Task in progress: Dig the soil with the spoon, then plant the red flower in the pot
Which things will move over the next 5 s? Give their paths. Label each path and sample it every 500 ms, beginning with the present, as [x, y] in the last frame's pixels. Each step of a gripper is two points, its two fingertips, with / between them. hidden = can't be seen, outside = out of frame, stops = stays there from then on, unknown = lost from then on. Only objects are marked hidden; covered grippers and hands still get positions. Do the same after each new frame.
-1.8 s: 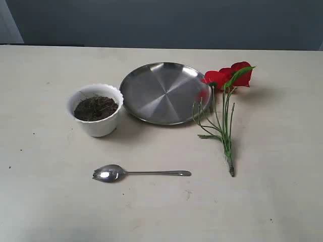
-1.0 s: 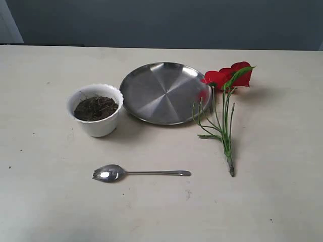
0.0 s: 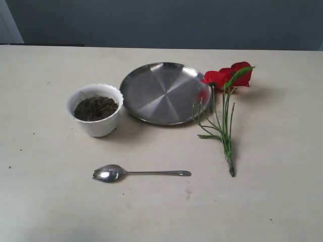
metal spoon: [139, 173] [139, 173] [139, 173] [139, 173] [139, 173] [139, 173] [139, 173] [139, 173] [141, 169] [134, 167] [137, 127]
robot's right gripper: outside outside outside [170, 97]/[172, 94] [162, 150]/[170, 131] [168, 169]/[172, 159] [162, 172]/[166, 163] [165, 179]/[168, 169] [164, 177]/[166, 174] [152, 181]/[154, 178] [155, 147]/[157, 144]

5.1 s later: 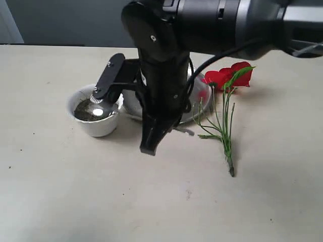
metal spoon: [138, 117] [132, 83] [123, 78] [116, 75] [117, 82] [115, 82] [113, 81] [115, 86] [117, 85] [122, 82] [120, 90]
robot's right gripper: [165, 127]/[166, 123] [166, 81]/[165, 77] [152, 38]/[150, 34] [139, 52]/[136, 50] [135, 68]/[132, 66] [132, 64]/[129, 62] [130, 73]/[127, 71] [136, 63]/[133, 61] [138, 73]/[135, 70] [144, 62]/[143, 61] [142, 74]/[141, 73]

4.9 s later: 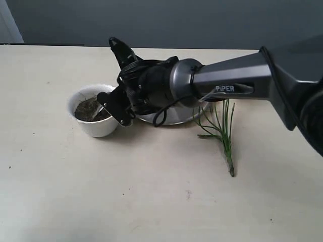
metal spoon: [121, 90] [118, 88] [119, 80] [122, 87] [120, 73] [120, 81] [120, 85] [119, 81] [119, 80] [133, 75] [156, 58]
robot's right gripper: [142, 76]/[142, 75] [140, 68]/[139, 67] [142, 72]/[142, 71] [144, 74]/[144, 73] [147, 63]/[147, 62] [148, 78]/[147, 77] [149, 66]/[149, 65] [148, 78]/[148, 77] [148, 69]/[147, 68] [148, 54]/[148, 54] [185, 58]/[185, 57]

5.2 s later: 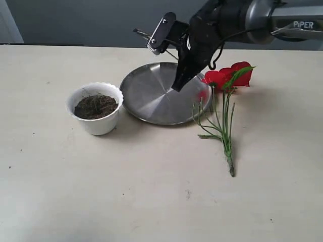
metal spoon: [166, 51] [168, 60] [170, 69] [173, 78] [173, 77] [169, 95] stops
robot's right gripper: [187, 70]/[188, 69] [177, 80]/[178, 80] [169, 96]/[170, 96] [176, 101]/[177, 100] [176, 99]/[177, 99] [171, 101]/[179, 100] [167, 93]/[179, 92] [169, 70]/[182, 68] [223, 119]/[240, 115] [210, 131]/[232, 122] [216, 129]/[238, 122]

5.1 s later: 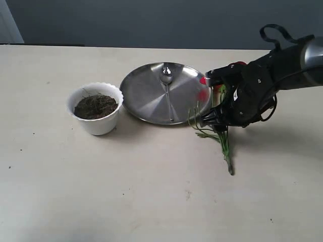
red flower with green stems: [222, 111] [222, 111] [221, 112] [218, 111] [216, 93] [218, 98] [222, 123] [213, 64] [133, 20] [82, 33] [73, 42]
robot's right gripper: [214, 129]/[237, 122] [211, 120]/[234, 115] [207, 127]/[229, 122] [213, 128]/[217, 127] [219, 117]/[221, 116] [225, 99]/[228, 98] [226, 140]/[228, 139] [218, 81]/[220, 80] [140, 34]/[142, 33] [83, 49]/[84, 48] [79, 71]/[81, 70]

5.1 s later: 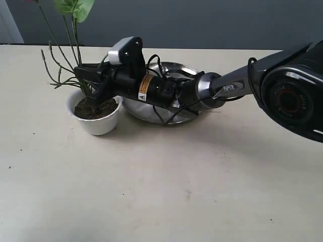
red flower with green stems: [72, 44] [78, 52] [76, 54] [70, 57] [41, 69] [40, 70] stops
robot's right gripper: [79, 71]/[81, 70] [85, 78]/[87, 76] [86, 81]/[87, 80] [83, 87]/[86, 84] [82, 100]/[87, 95] [80, 99]/[86, 94] [81, 99]/[86, 94] [85, 90]/[92, 84] [106, 64]/[112, 60] outside outside

